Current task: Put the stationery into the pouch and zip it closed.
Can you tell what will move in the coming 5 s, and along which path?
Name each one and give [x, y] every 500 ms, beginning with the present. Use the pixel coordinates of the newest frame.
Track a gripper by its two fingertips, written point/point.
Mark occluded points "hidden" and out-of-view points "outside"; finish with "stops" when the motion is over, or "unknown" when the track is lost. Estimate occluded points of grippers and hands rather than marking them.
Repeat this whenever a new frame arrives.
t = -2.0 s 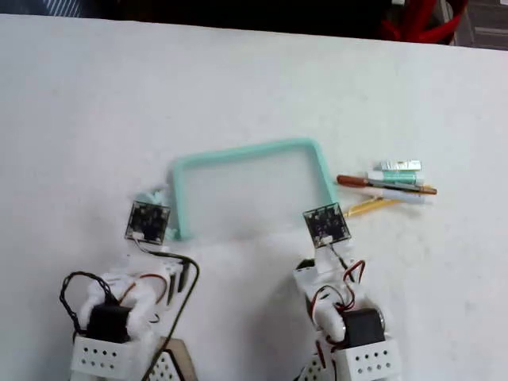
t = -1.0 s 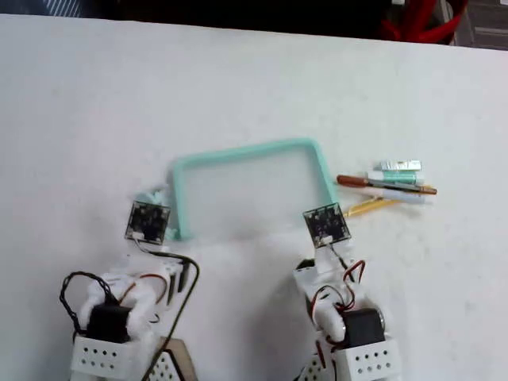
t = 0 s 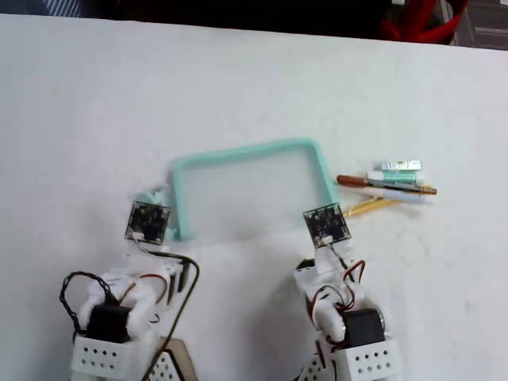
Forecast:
right gripper: [304, 261]/[309, 260] [304, 261]/[309, 260] [304, 261]/[309, 260] [304, 261]/[309, 260] [304, 261]/[309, 260] [304, 261]/[309, 260] [304, 261]/[309, 260] [304, 261]/[309, 260] [304, 261]/[309, 260] [308, 229]/[313, 228] [313, 186]/[317, 185]

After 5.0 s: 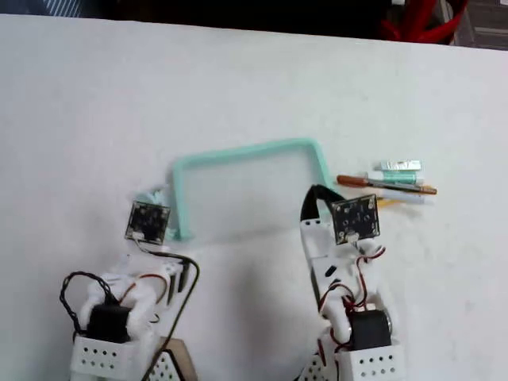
left gripper: [162, 277]/[167, 279] [146, 255]/[152, 256] [126, 219]/[141, 219] [113, 189]/[150, 192] [130, 202]/[167, 209] [140, 205]/[183, 204] [145, 209]/[184, 205] [149, 212]/[182, 208] [153, 215]/[178, 211] [159, 208]/[165, 206] [155, 185]/[160, 183]
right gripper: [313, 186]/[317, 185] [307, 169]/[331, 160] [300, 171]/[322, 162] [305, 176]/[326, 169] stops

